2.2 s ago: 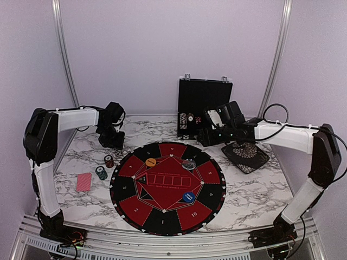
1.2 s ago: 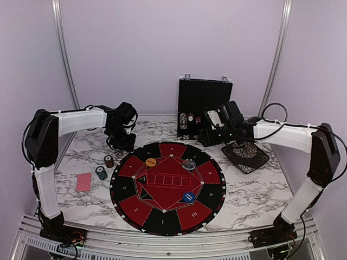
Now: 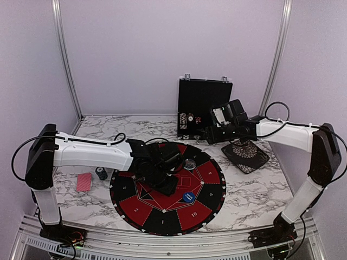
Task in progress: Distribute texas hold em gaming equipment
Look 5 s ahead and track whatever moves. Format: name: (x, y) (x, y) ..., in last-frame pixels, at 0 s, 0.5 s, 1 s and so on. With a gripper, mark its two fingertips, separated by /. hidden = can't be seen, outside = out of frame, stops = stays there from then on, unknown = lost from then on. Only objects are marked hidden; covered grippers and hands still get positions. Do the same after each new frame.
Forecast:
left gripper: (167, 196)/(173, 191) (177, 214)/(184, 208) (181, 218)/(188, 211) (182, 219)/(189, 212) (182, 220)/(190, 212) (186, 222)/(196, 210) (178, 186)/(188, 173) (152, 161)/(162, 153) (121, 143)/(131, 143) (110, 144)/(125, 146) (108, 146)/(125, 148)
right gripper: (208, 142)/(202, 135) (210, 139)/(205, 132) (210, 139)/(205, 132) (210, 139)/(205, 132) (210, 139)/(205, 132) (210, 139)/(205, 132) (210, 140)/(205, 132) (207, 137)/(201, 129) (202, 131)/(197, 123) stops

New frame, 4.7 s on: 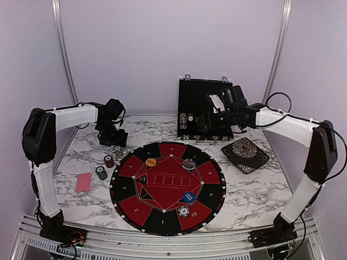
left gripper: (108, 145)/(125, 147) (108, 147)/(125, 148) (109, 148)/(125, 150) (111, 149)/(124, 151) (111, 149)/(123, 150) (112, 149)/(123, 150) (113, 149)/(122, 150) stops

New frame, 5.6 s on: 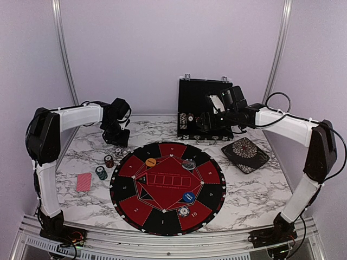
white and blue poker chip stack: (121, 145) (124, 153) (127, 161) (130, 169) stops
left gripper: (117, 146)/(126, 146) (120, 154)/(129, 154) (122, 162)/(131, 162) (125, 170)/(134, 169) (125, 170)/(135, 169) (124, 170)/(136, 169) (122, 165)/(134, 165) (116, 156)/(131, 157) (111, 147)/(127, 149) (110, 149)/(125, 150) (110, 151)/(124, 152)

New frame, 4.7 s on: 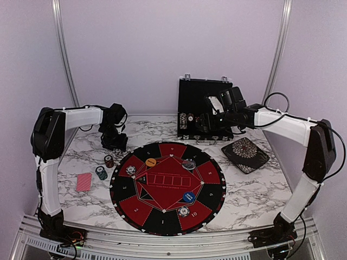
white and blue poker chip stack: (119, 152) (119, 152) (119, 152) (119, 152) (119, 152) (119, 152) (121, 150) (124, 148) (127, 146) hidden hidden
left gripper: (110, 149)/(125, 151) (110, 151)/(124, 153) (112, 153)/(124, 154) (113, 154)/(123, 155) (114, 154)/(123, 155) (114, 154)/(123, 155) (116, 152)/(125, 153) (120, 149)/(128, 150) (123, 147)/(131, 148) (136, 150)/(144, 151) (153, 156)/(160, 156)
right gripper: (202, 132)/(197, 123) (202, 132)/(197, 123) (202, 132)/(197, 124) (202, 132)/(197, 124) (202, 132)/(197, 124) (202, 133)/(197, 124) (202, 133)/(197, 125) (202, 133)/(197, 125) (202, 133)/(197, 125) (205, 137)/(201, 129) (210, 143)/(205, 135)

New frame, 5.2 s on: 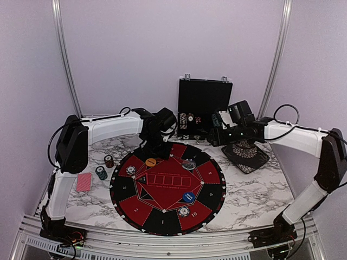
left gripper: (160, 159)/(168, 158) (178, 171)/(185, 168) (188, 184)/(195, 180) (189, 185)/(196, 181) (191, 188)/(202, 180) (185, 170)/(194, 159) (168, 158)/(177, 149) (147, 148)/(155, 144) (140, 145)/(149, 142) stops
right gripper: (212, 146)/(207, 138) (220, 152)/(215, 144) (224, 154)/(220, 146) (225, 154)/(220, 146) (225, 154)/(220, 146) (223, 153)/(218, 145) (211, 162)/(206, 153) (194, 175)/(190, 165) (188, 182)/(184, 171) (189, 183)/(186, 174) (190, 183)/(187, 176)

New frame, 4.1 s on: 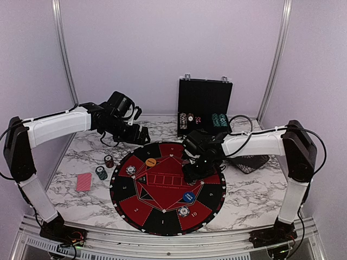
white and blue poker chip stack: (191, 179) hidden hidden hidden hidden hidden hidden hidden hidden (214, 175) (214, 175)
right gripper: (188, 183)/(184, 172) (189, 183)/(186, 174) (190, 183)/(188, 176) (197, 182)/(195, 175) (206, 181)/(204, 174) (212, 181)/(210, 174) (212, 181)/(209, 173) (211, 180)/(209, 171) (210, 179)/(207, 170) (207, 177)/(204, 166) (201, 151)/(197, 141)

